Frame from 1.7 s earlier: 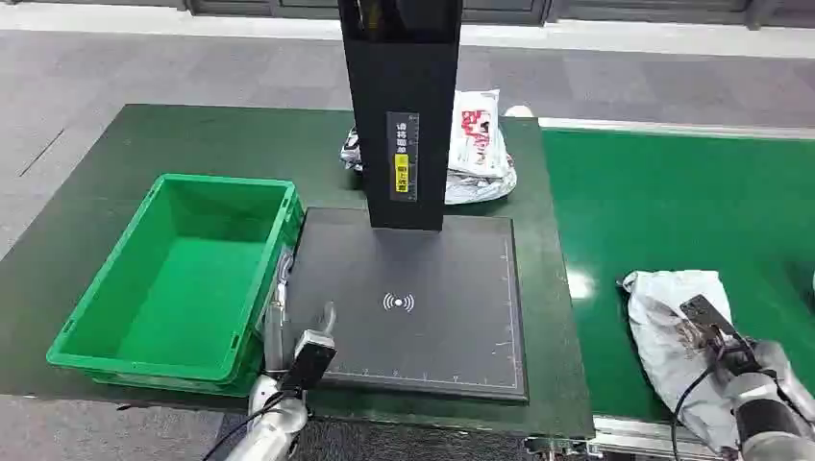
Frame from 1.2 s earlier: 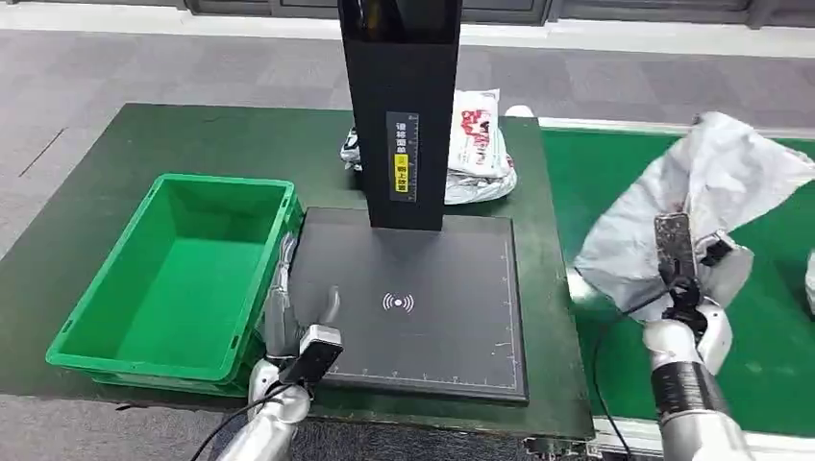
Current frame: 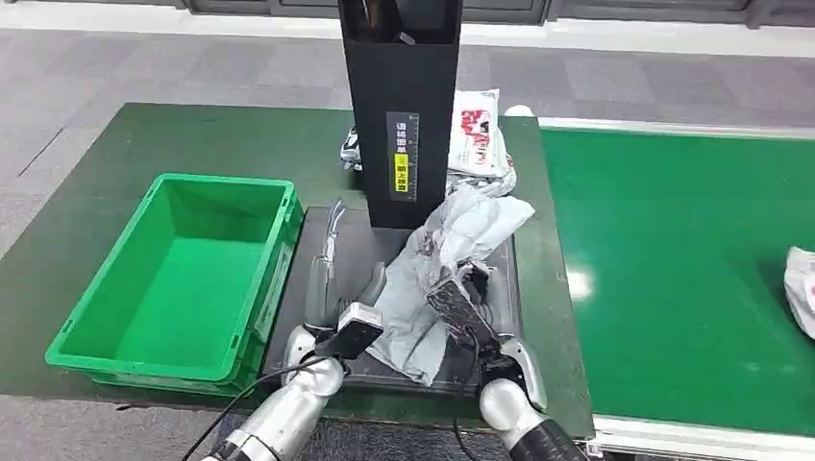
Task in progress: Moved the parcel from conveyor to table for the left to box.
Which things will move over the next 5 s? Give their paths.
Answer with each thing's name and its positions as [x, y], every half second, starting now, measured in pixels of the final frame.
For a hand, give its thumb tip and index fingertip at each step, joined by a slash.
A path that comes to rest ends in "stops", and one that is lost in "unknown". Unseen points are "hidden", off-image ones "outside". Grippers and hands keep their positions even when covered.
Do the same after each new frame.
small plain grey-white mailer bag: [441, 278] [446, 289] [452, 290] [459, 292] [464, 302] [427, 257] [281, 197] [143, 223] [130, 285] [195, 273] [227, 236]
large white mailer bag with red print: [805, 295] [802, 306] [799, 316] [796, 324] [792, 329] [788, 329] [785, 328] [782, 329] [779, 330] [776, 330] [773, 331]
left robot hand: [381, 265]/[341, 201] [391, 278]/[359, 215] [415, 313]/[404, 253] [440, 339]/[441, 290] [444, 333]/[439, 298] [387, 298]/[381, 256] [241, 256]/[218, 211] [130, 274]/[100, 242] [144, 297]/[115, 261] [146, 262]/[118, 232] [166, 252]/[135, 204]
right robot hand: [452, 276]/[472, 265] [515, 295]/[546, 256] [559, 297]/[593, 255] [574, 288]/[606, 252] [564, 283]/[598, 239] [581, 302]/[617, 262] [617, 337]/[657, 302] [626, 343]/[668, 307] [624, 336]/[666, 298] stops

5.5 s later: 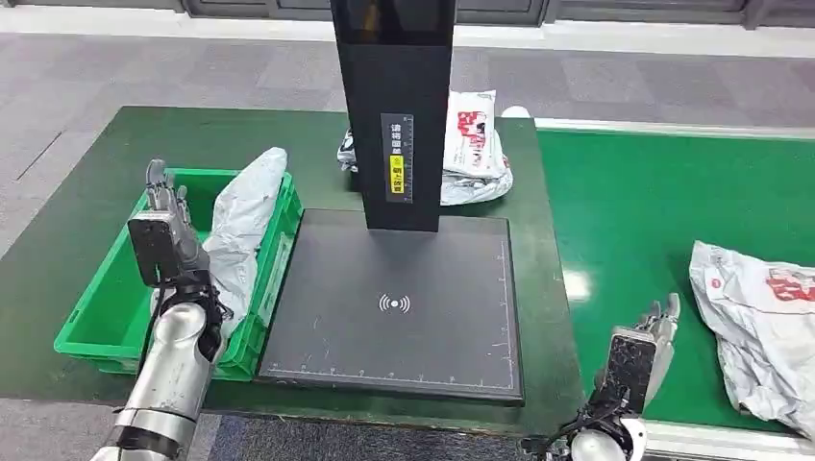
large white mailer bag with red print: [769, 332] [764, 332] [760, 332] [755, 332] [749, 332] [731, 331] [711, 329] [677, 322] [583, 296] [490, 270] [462, 289]
left robot hand: [183, 188]/[160, 162] [159, 239]/[84, 183] [214, 166]/[192, 138] [295, 205]/[267, 135] [407, 266]/[388, 194] [423, 287]/[407, 220] [415, 300]/[400, 238] [407, 305]/[391, 248] [397, 283]/[374, 225] [388, 262]/[356, 203] [389, 248]/[356, 188]
right robot hand: [633, 331]/[674, 294] [611, 318]/[652, 281] [649, 325]/[695, 295] [670, 318]/[712, 297] [693, 328]/[769, 321] [692, 331]/[757, 325] [686, 332]/[727, 324] [664, 328]/[686, 317] [583, 299]/[604, 286] [503, 271]/[522, 255] [446, 277]/[463, 261]

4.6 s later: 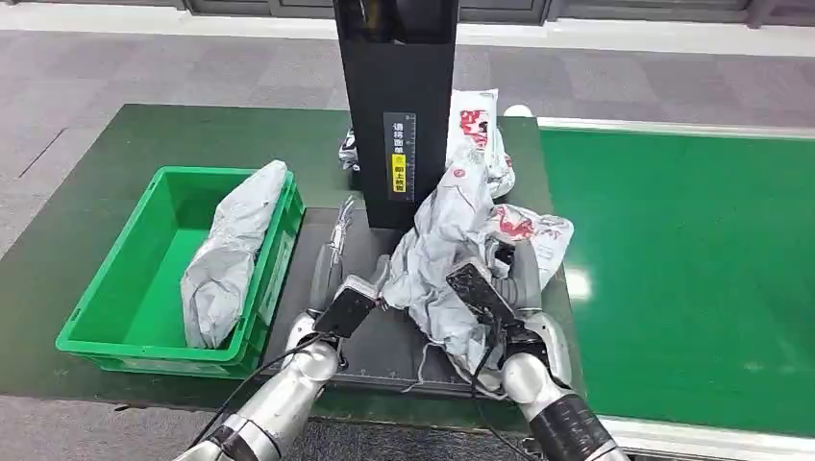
small plain grey-white mailer bag: [230, 256] [230, 256] [230, 256] [230, 256] [230, 256] [230, 256] [230, 256] [196, 257] [168, 259] [163, 263] [157, 266]
large white mailer bag with red print: [471, 265] [460, 295] [456, 308] [454, 309] [463, 320] [444, 321] [377, 235] [200, 183] [98, 172] [147, 205] [184, 226]
white mailer bag with red and black print: hidden hidden hidden hidden hidden [812, 323] [810, 322] [808, 327] [805, 333] [801, 340] [798, 347]
left robot hand: [386, 257]/[353, 199] [390, 245]/[357, 185] [397, 239]/[365, 177] [425, 266]/[406, 202] [460, 338]/[469, 287] [442, 343]/[443, 304] [366, 245]/[347, 209] [189, 210]/[157, 177] [98, 206]/[63, 178] [171, 219]/[146, 195] [224, 221]/[199, 191]
right robot hand: [486, 265]/[506, 248] [436, 279]/[452, 264] [453, 270]/[475, 241] [529, 274]/[565, 226] [592, 304]/[659, 243] [593, 319]/[659, 254] [593, 335]/[658, 270] [596, 334]/[663, 272] [599, 330]/[668, 267] [600, 326]/[669, 260] [601, 327]/[669, 259]

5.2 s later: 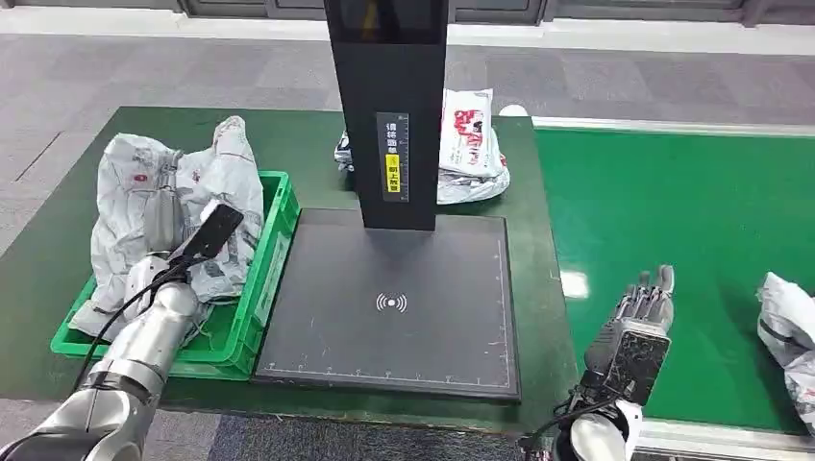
white mailer bag with red and black print: [797, 348] [793, 350] [791, 353] [788, 355] [784, 356] [779, 358] [776, 357] [768, 358] [754, 362] [744, 361] [726, 351]
left robot hand: [213, 204]/[174, 155] [200, 164]/[153, 121] [261, 178]/[242, 131] [357, 239]/[338, 189] [391, 276]/[372, 226] [386, 297]/[363, 247] [371, 309]/[348, 257] [361, 316]/[338, 264] [360, 317]/[337, 265] [353, 314]/[329, 264] [345, 313]/[321, 265]
right robot hand: [601, 334]/[666, 267] [606, 341]/[675, 276] [611, 336]/[680, 271] [656, 302]/[722, 290] [688, 305]/[758, 308] [713, 334]/[790, 325] [727, 332]/[777, 321] [714, 330]/[745, 317] [662, 329]/[685, 315] [654, 312]/[677, 302] [652, 267]/[674, 257]

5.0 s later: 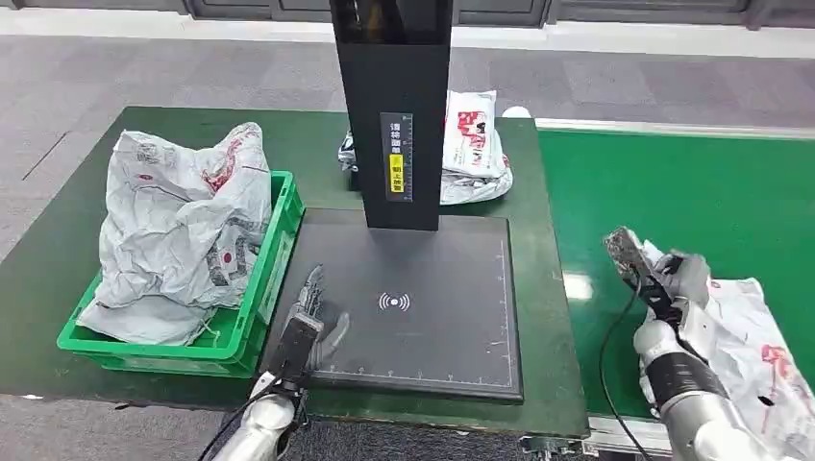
white mailer bag with red and black print: [726, 351] [694, 358] [684, 355] [677, 355] [670, 354] [657, 350] [644, 346] [631, 341] [618, 334] [578, 272] [519, 220]
left robot hand: [345, 313]/[321, 265] [350, 302]/[321, 251] [357, 264]/[321, 211] [349, 271]/[315, 219] [341, 278]/[309, 227] [343, 284]/[311, 234] [344, 290]/[313, 241] [346, 296]/[316, 247] [348, 301]/[320, 250] [349, 287]/[318, 236] [353, 264]/[318, 212]
right robot hand: [652, 267]/[674, 257] [540, 211]/[559, 194] [396, 188]/[409, 173] [513, 230]/[536, 216] [629, 271]/[663, 259] [639, 298]/[674, 288] [649, 325]/[684, 318] [646, 332]/[679, 325] [625, 308]/[650, 298] [600, 235]/[620, 222] [550, 161]/[569, 148]

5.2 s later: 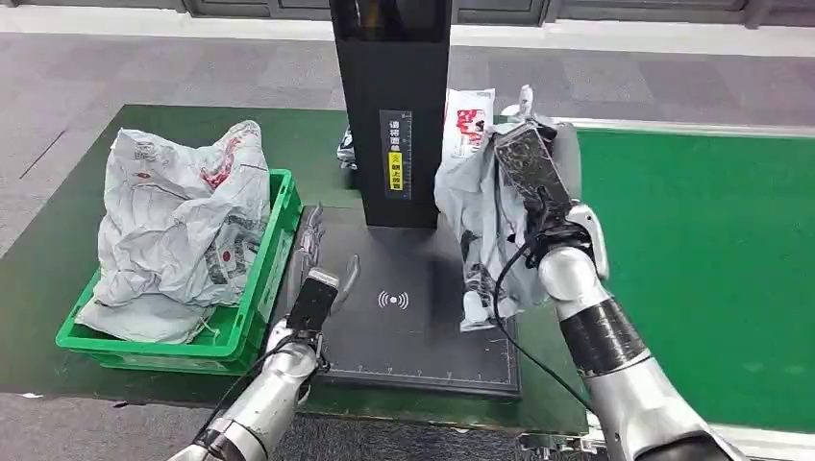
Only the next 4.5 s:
white mailer bag with red and black print: [494, 211] [446, 255] [428, 292] [471, 293] [487, 300] [486, 303] [479, 296] [466, 285] [453, 274] [349, 239]
left robot hand: [357, 256]/[320, 204] [373, 239]/[337, 188] [379, 248]/[348, 191] [373, 247]/[340, 196] [398, 259]/[373, 203] [455, 299]/[445, 232] [471, 318]/[467, 254] [455, 314]/[450, 262] [439, 311]/[432, 271] [317, 231]/[306, 194]
right robot hand: [525, 140]/[544, 127] [448, 194]/[469, 178] [433, 232]/[453, 218] [522, 250]/[542, 219] [553, 285]/[572, 247] [545, 312]/[561, 274] [547, 309]/[555, 272] [556, 295]/[552, 258] [565, 280]/[550, 245] [576, 282]/[554, 252]

